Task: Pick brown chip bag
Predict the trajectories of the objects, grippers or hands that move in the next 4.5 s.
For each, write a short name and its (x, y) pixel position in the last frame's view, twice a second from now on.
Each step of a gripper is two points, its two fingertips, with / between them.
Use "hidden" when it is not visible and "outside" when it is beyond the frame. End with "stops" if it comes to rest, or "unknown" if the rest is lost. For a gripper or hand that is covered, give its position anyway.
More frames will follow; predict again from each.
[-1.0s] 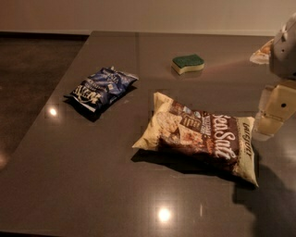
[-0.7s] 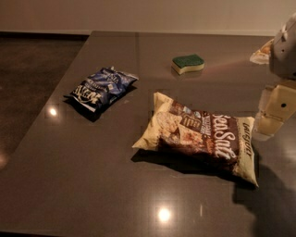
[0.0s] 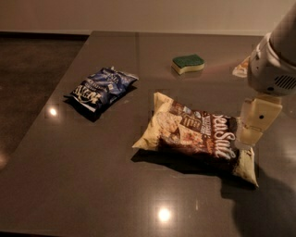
brown chip bag: (200, 136) (200, 136) (200, 136) (200, 136) (200, 136) (200, 135) (200, 128) (201, 112) (202, 97) (205, 80)
robot gripper: (242, 146)/(234, 73) (228, 158)/(218, 88) (220, 165)/(210, 98) (215, 168)/(207, 105) (212, 168)/(206, 112) (209, 152)/(206, 120) (209, 135)/(208, 123) (212, 117)/(212, 105) (216, 99)/(216, 87) (221, 83)/(222, 70)

